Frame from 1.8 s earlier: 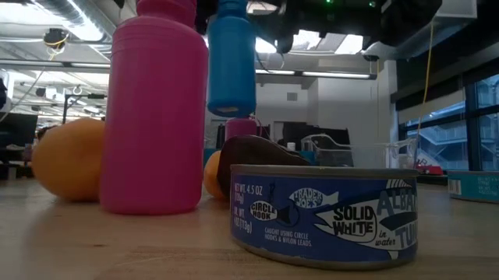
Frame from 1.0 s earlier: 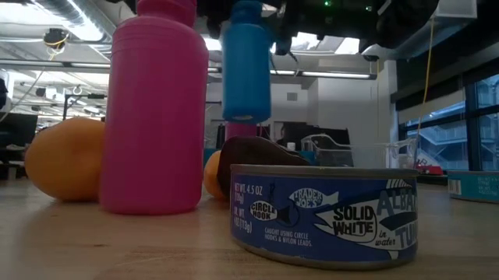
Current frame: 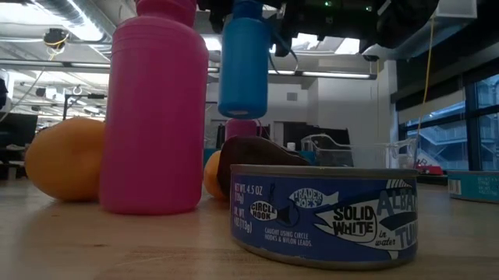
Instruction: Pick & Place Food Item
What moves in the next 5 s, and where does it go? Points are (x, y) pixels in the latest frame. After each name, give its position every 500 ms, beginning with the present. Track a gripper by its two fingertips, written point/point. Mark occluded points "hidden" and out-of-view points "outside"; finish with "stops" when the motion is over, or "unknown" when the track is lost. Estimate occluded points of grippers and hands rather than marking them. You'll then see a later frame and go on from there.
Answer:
blue water bottle: (244, 57) (244, 57) (244, 57) (244, 56) (244, 56) (245, 57) (250, 79) (270, 79) (280, 96) (279, 113) (264, 123)
robot's left gripper: (264, 2)/outside (264, 2)/outside (264, 1)/outside (264, 1)/outside outside outside (229, 7)/outside (228, 30)/(227, 12) (225, 33)/(220, 13) (226, 28)/(221, 8) (226, 28)/(220, 8)
robot's right gripper: outside/(236, 22) outside/(235, 18) outside/(235, 15) outside/(235, 15) outside/(235, 15) outside/(235, 16) (238, 30)/(242, 44) (258, 38)/(263, 47) (272, 60)/(279, 66) (266, 79)/(273, 84) (246, 91)/(253, 95)

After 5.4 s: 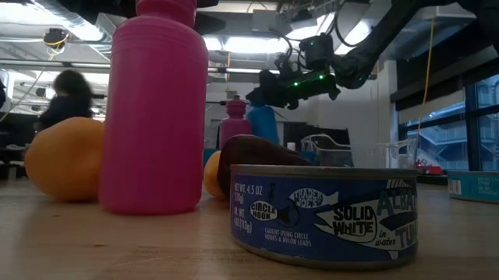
blue water bottle: (264, 128) (269, 135) (271, 140) (272, 142) (270, 137) (267, 137) (265, 138) (268, 140) stops
robot's right gripper: (247, 96)/(255, 100) (250, 108)/(259, 111) (251, 111)/(260, 114) (251, 115)/(260, 118) (250, 106)/(259, 109) (251, 105)/(260, 109) (250, 106)/(260, 110) (247, 105)/(258, 110) (246, 96)/(258, 102) (236, 43)/(245, 52) outside/(268, 10)

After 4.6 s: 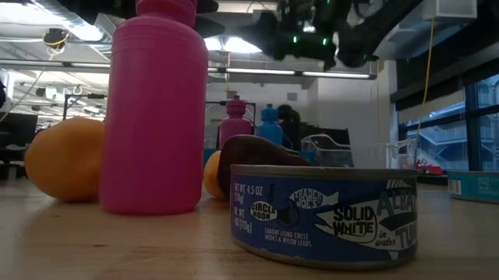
robot's left gripper: (224, 31)/(219, 13) (224, 34)/(220, 17) (224, 35)/(221, 16) (222, 45)/(219, 27) (211, 26)/(203, 7) (198, 9)/outside outside (158, 1)/outside (142, 9)/outside (141, 10)/outside (136, 11)/outside
robot's right gripper: (234, 28)/(244, 37) outside/(276, 13) outside/(294, 27) outside/(280, 15) outside/(275, 30) outside/(276, 32) (282, 4)/(275, 36) outside/(225, 22) outside outside/(195, 10) outside/(195, 15)

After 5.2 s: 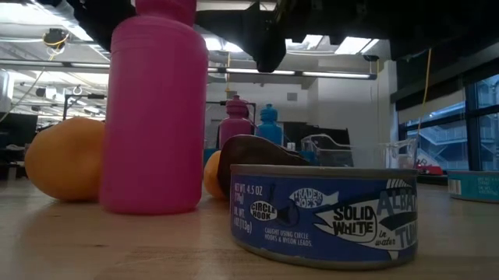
bright pink water bottle: (155, 100) (161, 100) (161, 100) (161, 100) (161, 100) (161, 100) (161, 97) (163, 87) (164, 76) (179, 61) (214, 39)
robot's left gripper: (140, 15)/outside (148, 12)/outside outside outside outside outside outside outside outside outside outside
robot's right gripper: outside/(195, 18) outside/(195, 18) outside/(196, 31) outside/(197, 33) outside/(197, 34) outside/(197, 34) outside/(197, 34) outside/(197, 34) outside/(197, 34) outside/(196, 9) outside

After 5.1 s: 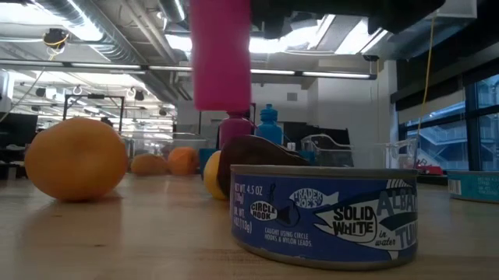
bright pink water bottle: (221, 34) (232, 39) (235, 40) (235, 41) (235, 47) (236, 49) (238, 44) (267, 47) (281, 65) (296, 83) (294, 97)
robot's left gripper: outside outside outside outside outside outside outside outside (205, 3)/outside (199, 24)/(192, 4) (198, 23)/(190, 3)
robot's right gripper: outside outside outside outside outside/(213, 3) outside/(213, 2) outside outside/(241, 8) (267, 44)/(273, 54) (287, 51)/(295, 58) (264, 59)/(272, 66)

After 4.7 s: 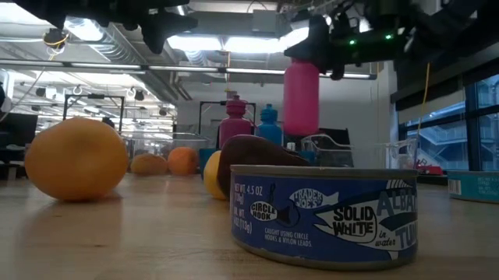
bright pink water bottle: (302, 90) (288, 102) (277, 114) (274, 131) (272, 134) (270, 137) stops
robot's left gripper: (198, 24)/(191, 3) (198, 23)/(190, 3) (198, 23)/(190, 3) (198, 23)/(190, 4) (198, 23)/(190, 4) (198, 23)/(190, 4) (198, 23)/(190, 4) (197, 27)/(189, 8) (194, 37)/(187, 22) (175, 47)/(165, 27) (129, 96)/(118, 74)
robot's right gripper: (285, 54)/(292, 62) (258, 71)/(266, 76) (260, 81)/(269, 85) (255, 99)/(264, 103) (254, 108)/(264, 112) (251, 109)/(262, 115) (249, 110)/(264, 118) (249, 82)/(263, 89) (274, 36)/(286, 44) (306, 30)/(313, 50) (286, 43)/(293, 72)

